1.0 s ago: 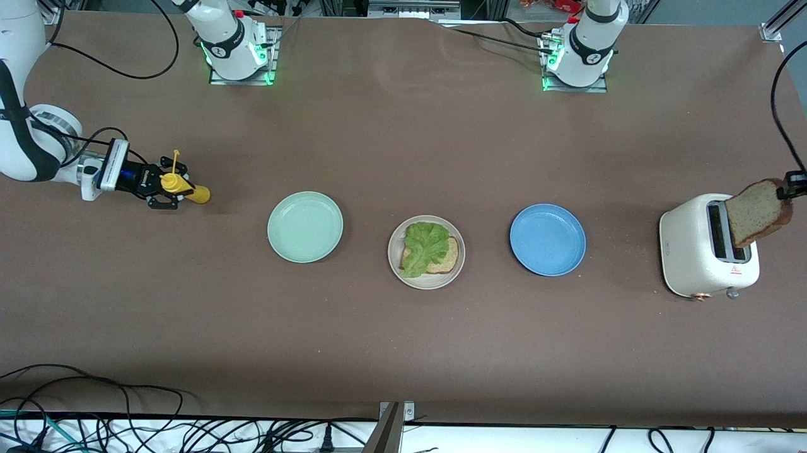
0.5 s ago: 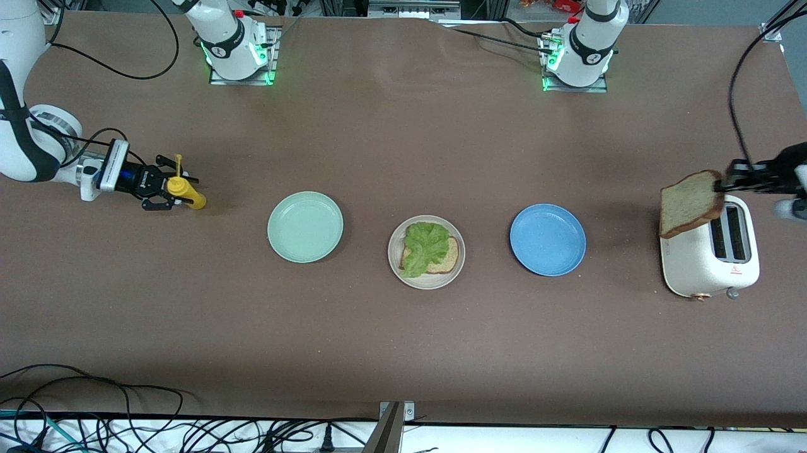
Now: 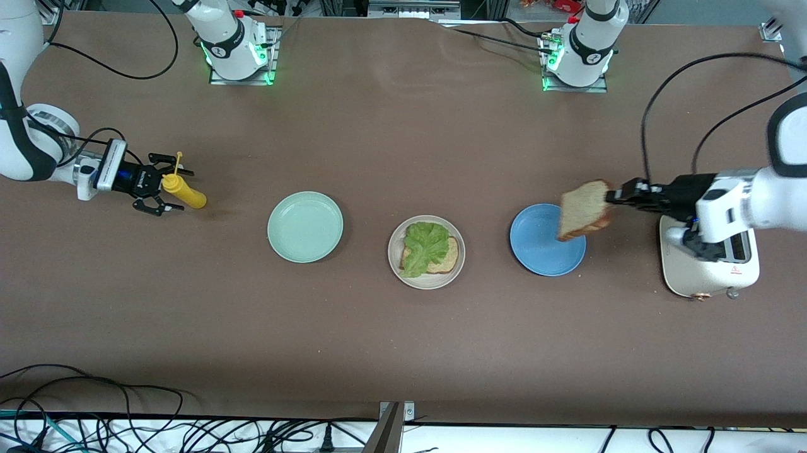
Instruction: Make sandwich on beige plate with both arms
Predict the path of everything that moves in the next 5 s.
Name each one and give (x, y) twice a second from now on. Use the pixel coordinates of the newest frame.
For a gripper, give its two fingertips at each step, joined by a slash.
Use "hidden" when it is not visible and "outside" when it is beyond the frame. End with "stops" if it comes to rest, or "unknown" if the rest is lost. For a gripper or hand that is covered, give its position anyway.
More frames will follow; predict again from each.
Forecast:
bread slice: (585, 210) (496, 219) (455, 232) (429, 237) (414, 237) (411, 237) (414, 240) (419, 245) stops
robot's left gripper: (603, 196)/(605, 198) (513, 213)/(514, 214) (469, 227)/(470, 227) (442, 229)/(444, 230) (426, 228)/(428, 228) (425, 228)/(427, 229) (430, 232)/(432, 233) (450, 245)/(452, 245) (451, 249)/(463, 252) (460, 252)/(482, 258) (526, 254)/(557, 259)
robot's right gripper: (183, 207)/(192, 175) (150, 198)/(160, 166) (101, 198)/(109, 163) (49, 179)/(65, 146) (22, 156)/(63, 138) (66, 140)/(112, 143) (49, 136)/(92, 144) (42, 140)/(87, 149) (41, 149)/(87, 158) (42, 150)/(88, 159) (47, 151)/(93, 159)

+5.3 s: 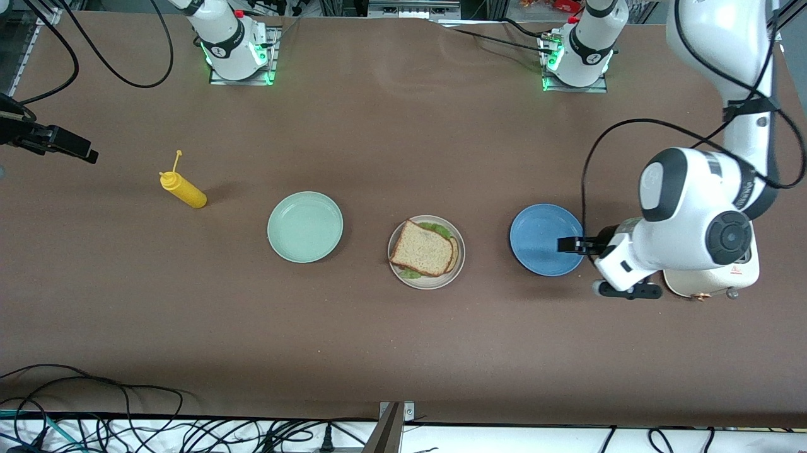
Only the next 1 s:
robot's left gripper: (558, 247)/(594, 250) (634, 232)/(674, 235) (656, 202)/(700, 206)

